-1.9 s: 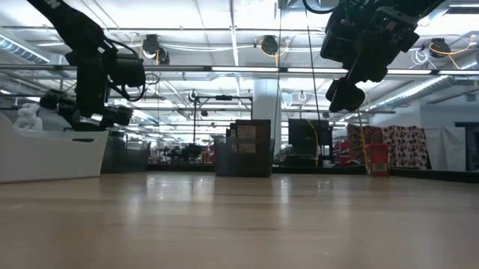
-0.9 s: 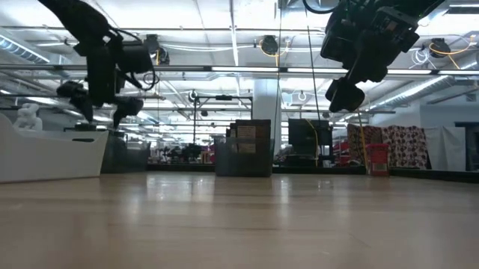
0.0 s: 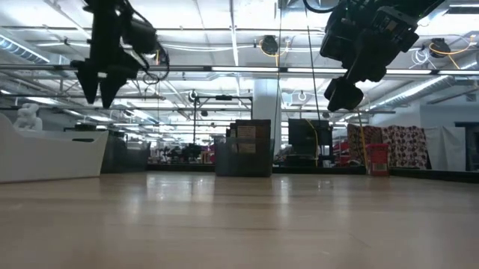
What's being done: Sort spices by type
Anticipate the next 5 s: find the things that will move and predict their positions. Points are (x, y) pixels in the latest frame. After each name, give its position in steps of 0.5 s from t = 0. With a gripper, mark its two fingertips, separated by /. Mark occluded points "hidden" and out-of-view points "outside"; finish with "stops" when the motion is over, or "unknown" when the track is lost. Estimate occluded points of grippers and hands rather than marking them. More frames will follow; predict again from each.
robot's left gripper: (91, 105)/(106, 109) (86, 116)/(95, 124) (87, 123)/(96, 130) (81, 131)/(90, 139) (83, 131)/(89, 136) (92, 130)/(102, 135) (88, 132)/(99, 139) (86, 131)/(101, 141) (84, 117)/(96, 131) (149, 98)/(166, 88) (253, 10)/outside
robot's right gripper: (347, 84)/(330, 108) (347, 84)/(331, 109) (347, 84)/(331, 109) (347, 84)/(331, 109) (347, 84)/(331, 109) (348, 84)/(332, 109) (357, 82)/(338, 109) stops

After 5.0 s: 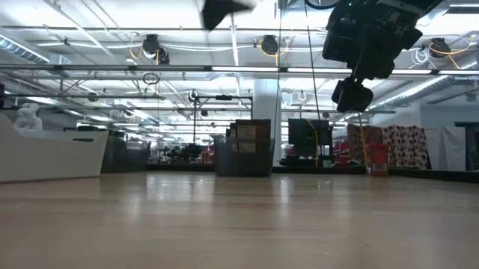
robot's left gripper: (253, 10)/outside outside outside outside outside outside outside outside outside outside outside
robot's right gripper: (354, 81)/(340, 110) (378, 103)/(367, 128) (376, 115)/(364, 134) (390, 127)/(384, 142) (411, 119)/(404, 133) (421, 96)/(415, 114) (432, 89)/(427, 108) (431, 87)/(426, 107) (430, 87)/(426, 107) (427, 88)/(423, 107) (426, 88)/(423, 107)

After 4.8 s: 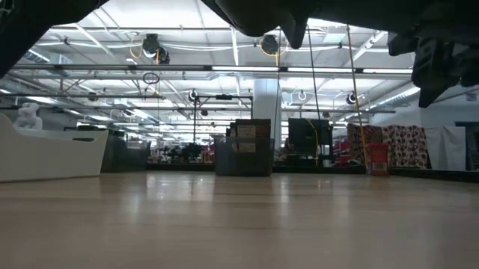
dark green spice jar with black lid: hidden hidden hidden hidden hidden hidden (351, 26) (235, 8) (170, 21) (150, 64) (138, 101)
robot's left gripper: outside outside outside outside outside outside outside (246, 8)/(253, 2) (175, 10)/(185, 8) (159, 55)/(170, 53) (140, 100)/(153, 97)
robot's right gripper: (426, 88)/(423, 107) (424, 87)/(421, 106) (423, 86)/(420, 106) (424, 86)/(420, 106) (425, 86)/(420, 106) (425, 86)/(421, 106) (422, 88)/(418, 106) (390, 66)/(383, 88) (353, 31)/(342, 55) (301, 51)/(302, 74) (288, 79)/(293, 101)

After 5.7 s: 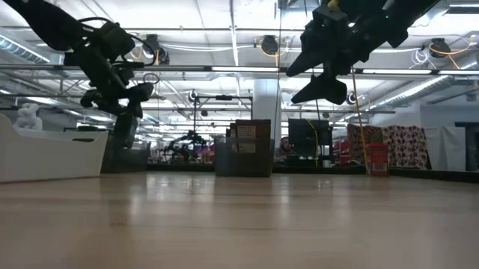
dark green spice jar with black lid: (126, 129) (131, 131) (129, 145) (135, 148) stops
robot's left gripper: (129, 117)/(143, 116) (134, 122)/(147, 123) (131, 134)/(145, 135) (137, 129)/(150, 130) (136, 130)/(150, 131) (131, 133)/(151, 134) (131, 132)/(150, 135) (146, 97)/(165, 97) (193, 72)/(205, 59) (213, 39)/(208, 11) (179, 2)/outside
robot's right gripper: (287, 77)/(292, 100) (287, 76)/(293, 100) (287, 75)/(293, 100) (288, 75)/(293, 100) (288, 75)/(293, 100) (288, 75)/(293, 100) (288, 73)/(294, 99) (289, 74)/(293, 99) (289, 76)/(292, 99) (294, 67)/(295, 96) (294, 70)/(293, 96)

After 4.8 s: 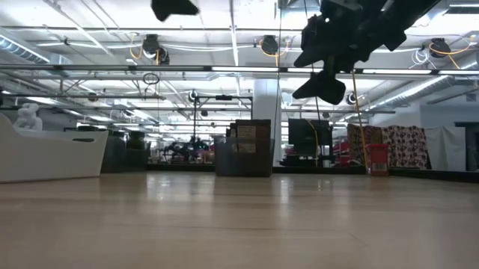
red spice tin: hidden hidden hidden hidden hidden hidden hidden (25, 41) (114, 27) (95, 66) (75, 105)
robot's left gripper: (200, 14)/outside (109, 6)/outside outside outside outside outside outside (46, 20)/outside (113, 35)/(88, 23) (98, 75)/(73, 67) (69, 101)/(42, 95)

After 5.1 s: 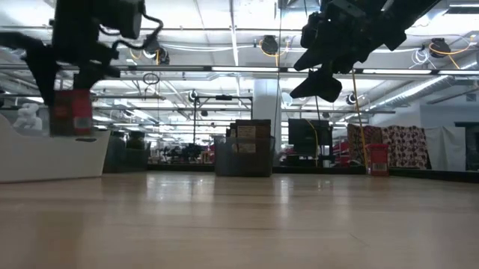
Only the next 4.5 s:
red spice tin: (71, 113) (61, 126) (52, 138) (58, 139) (65, 141) (64, 147) (62, 150) stops
robot's left gripper: (73, 108)/(46, 104) (47, 128)/(18, 125) (49, 131)/(26, 128) (59, 134)/(38, 131) (67, 135)/(46, 133) (69, 135)/(45, 133) (77, 129)/(50, 125) (146, 93)/(135, 87) (221, 34)/(218, 24) outside
robot's right gripper: (294, 71)/(291, 95) (294, 71)/(292, 95) (294, 71)/(292, 95) (294, 71)/(292, 95) (294, 71)/(292, 95) (294, 71)/(292, 95) (294, 71)/(292, 95) (295, 72)/(293, 97) (344, 15)/(336, 67) outside/(437, 42)

